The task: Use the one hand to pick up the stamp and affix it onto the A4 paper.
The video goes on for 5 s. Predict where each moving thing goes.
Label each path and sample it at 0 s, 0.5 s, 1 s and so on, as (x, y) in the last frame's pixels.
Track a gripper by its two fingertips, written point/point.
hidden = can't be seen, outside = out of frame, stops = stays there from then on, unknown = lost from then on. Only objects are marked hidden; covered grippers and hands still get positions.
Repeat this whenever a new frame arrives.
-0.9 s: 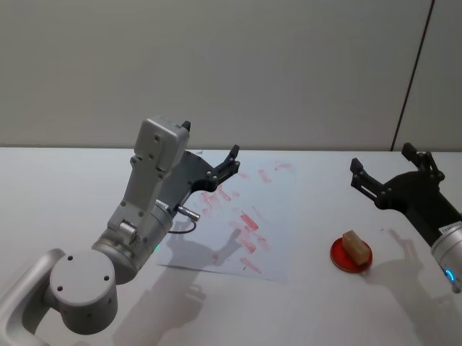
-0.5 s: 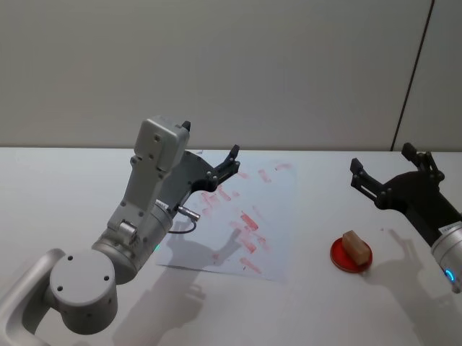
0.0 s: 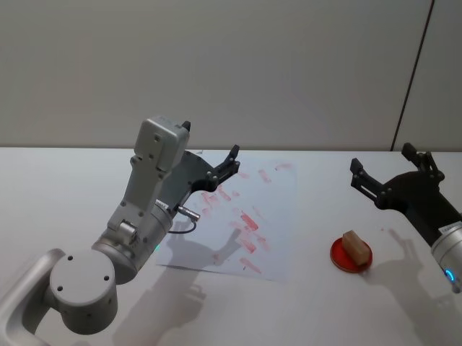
wooden block stamp: (355, 248) (355, 248) (355, 248) (355, 248) (355, 248) (355, 248) (355, 248) (355, 248) (352, 241) (331, 216) (292, 201)
robot's right gripper: (353, 166)/(401, 151) (354, 167)/(402, 151) (377, 195)/(425, 179) (385, 246)/(431, 227) (368, 263)/(411, 242) (348, 262)/(390, 241) (337, 256)/(376, 236) (341, 250)/(363, 238) (348, 247)/(357, 242) (331, 220)/(340, 215) (280, 199)/(289, 194)

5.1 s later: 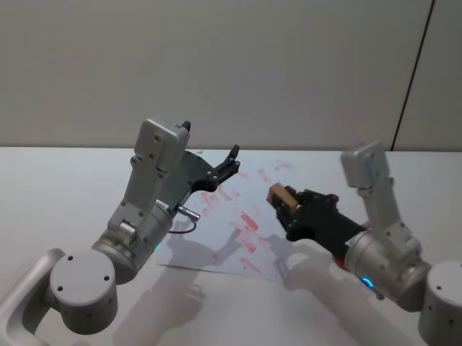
wooden block stamp: (282, 200) (269, 219) (258, 237) (258, 247) (266, 248) (261, 244) (277, 192) (339, 197) (365, 213) (364, 224) (362, 232)
white paper with red marks: (231, 214) (231, 214) (231, 214) (231, 214) (241, 215) (238, 210) stops
robot's right gripper: (272, 201)/(281, 195) (259, 221)/(267, 214) (250, 240)/(258, 233) (252, 250)/(259, 244) (260, 255)/(268, 249) (253, 246)/(261, 241) (268, 194)/(277, 190) (331, 198)/(341, 194) (357, 215)/(367, 211) (358, 227)/(368, 223) (352, 235)/(362, 230)

